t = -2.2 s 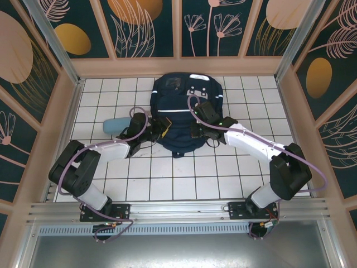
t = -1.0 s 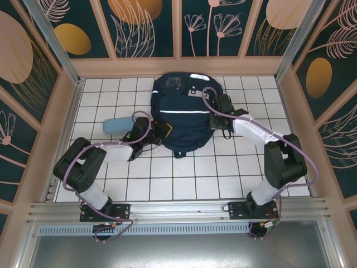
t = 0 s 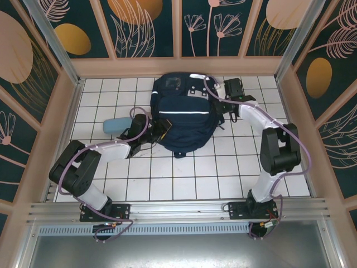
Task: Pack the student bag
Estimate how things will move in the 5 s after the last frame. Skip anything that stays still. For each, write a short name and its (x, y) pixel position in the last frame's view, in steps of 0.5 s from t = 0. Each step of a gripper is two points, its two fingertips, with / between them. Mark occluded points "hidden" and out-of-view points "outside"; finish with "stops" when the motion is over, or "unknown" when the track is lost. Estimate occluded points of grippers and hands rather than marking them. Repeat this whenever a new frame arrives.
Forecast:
robot's left gripper: (166, 131)/(170, 125) (158, 123)/(167, 117) (156, 125)/(165, 119) (156, 127)/(166, 120) (158, 128)/(167, 122) (161, 129)/(170, 123) (166, 130)/(171, 126) (169, 131)/(173, 128) stops
robot's right gripper: (216, 106)/(222, 104) (215, 100)/(220, 102) (214, 109)/(216, 112) (213, 107)/(214, 111) (212, 109)/(213, 112) (210, 108)/(211, 111) (211, 111)/(211, 111) (202, 129)/(202, 129) (198, 121)/(205, 127) (212, 117)/(223, 114) (212, 126)/(220, 121)

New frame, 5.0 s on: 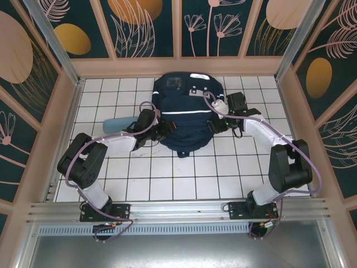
robot's left gripper: (170, 130)/(174, 127) (169, 130)/(174, 127) (169, 131)/(173, 128) (165, 130)/(169, 127) (165, 130)/(171, 126) (177, 122)/(185, 122) (183, 128)/(191, 131) (181, 126)/(190, 129) (179, 126)/(187, 129) (185, 126)/(187, 127) (188, 128)/(188, 128)
robot's right gripper: (212, 126)/(220, 121) (208, 124)/(213, 121) (200, 127)/(201, 127) (189, 130)/(189, 130) (194, 120)/(206, 120) (208, 116)/(217, 122) (208, 115)/(216, 122) (208, 115)/(216, 122) (208, 115)/(216, 122) (207, 116)/(215, 123) (206, 117)/(211, 123)

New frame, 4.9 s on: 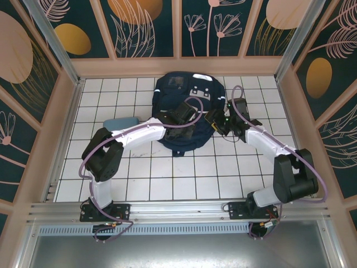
light blue pencil case: (121, 126) (121, 126) (121, 126) (121, 126) (121, 126) (121, 126) (122, 125) (128, 128) (139, 138) stops
robot's left gripper: (188, 128)/(188, 128) (186, 127)/(186, 127) (178, 126)/(178, 126) (157, 123)/(157, 123) (156, 112)/(157, 112) (138, 108)/(154, 107) (116, 121)/(130, 114) (123, 122)/(134, 117) (139, 135)/(150, 132) (122, 141)/(135, 133) (119, 136)/(130, 127)
robot's right gripper: (207, 117)/(212, 124) (206, 117)/(207, 119) (206, 117)/(207, 117) (208, 117)/(208, 117) (210, 114)/(210, 114) (211, 107)/(218, 113) (204, 107)/(212, 113) (201, 108)/(210, 114) (188, 107)/(198, 111) (149, 119)/(158, 119) (142, 126)/(151, 125)

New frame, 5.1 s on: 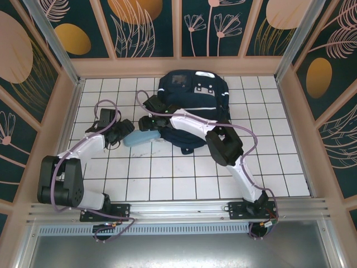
light blue pencil case: (141, 137) (144, 143) (143, 145) (141, 149) (140, 149) (141, 143) (176, 115) (220, 102) (233, 108) (231, 108) (225, 120)
robot's left gripper: (118, 136)/(130, 127) (124, 150)/(133, 140) (124, 150)/(132, 139) (123, 152)/(132, 141) (122, 152)/(131, 141) (122, 146)/(131, 135) (131, 129)/(142, 121) (173, 115)/(187, 118) (177, 113)/(188, 124) (176, 103)/(185, 111) (183, 104)/(189, 110)
robot's right gripper: (143, 127)/(153, 126) (146, 139)/(156, 137) (146, 144)/(158, 141) (142, 155)/(154, 148) (142, 157)/(152, 151) (147, 152)/(153, 149) (176, 124)/(183, 123) (226, 116)/(231, 119) (229, 119)/(234, 122) (227, 120)/(232, 123) (223, 131)/(228, 134)

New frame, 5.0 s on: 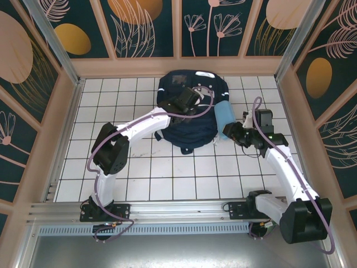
navy blue backpack: (192, 108) (192, 109) (191, 109) (191, 109) (191, 109) (191, 109) (189, 108) (185, 105) (183, 104) (181, 103) (180, 103)
light blue pencil case: (225, 120) (218, 124) (210, 128) (195, 116) (191, 114) (192, 112) (193, 109) (193, 104) (193, 101) (190, 100) (188, 99)
robot's left gripper: (183, 104)/(189, 109) (186, 104)/(188, 106) (184, 99)/(185, 100) stops
robot's right gripper: (223, 131)/(228, 134) (221, 137)/(225, 140) (211, 138)/(214, 141) (193, 119)/(196, 123) (195, 109)/(203, 117) (195, 123)/(198, 126) (199, 121)/(202, 123) (204, 113)/(207, 116) (208, 103)/(211, 107) (204, 102)/(205, 103) (202, 96)/(204, 98)

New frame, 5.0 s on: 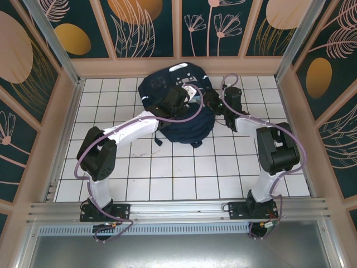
robot's left gripper: (181, 99)/(182, 100) (181, 99)/(182, 100) (182, 100)/(183, 101) (183, 101)/(184, 101) (183, 101)/(184, 102) (183, 101)/(184, 102) (184, 101)/(187, 104) (162, 101)/(176, 106) (151, 112)/(162, 119) (151, 114)/(157, 120) (159, 116)/(161, 119)
robot's right gripper: (202, 96)/(204, 98) (207, 94)/(211, 101) (203, 108)/(203, 110) (200, 99)/(202, 103) (199, 99)/(200, 101) (197, 98)/(199, 102) (211, 108)/(214, 112) (207, 112)/(211, 116) (204, 110)/(212, 118) stops

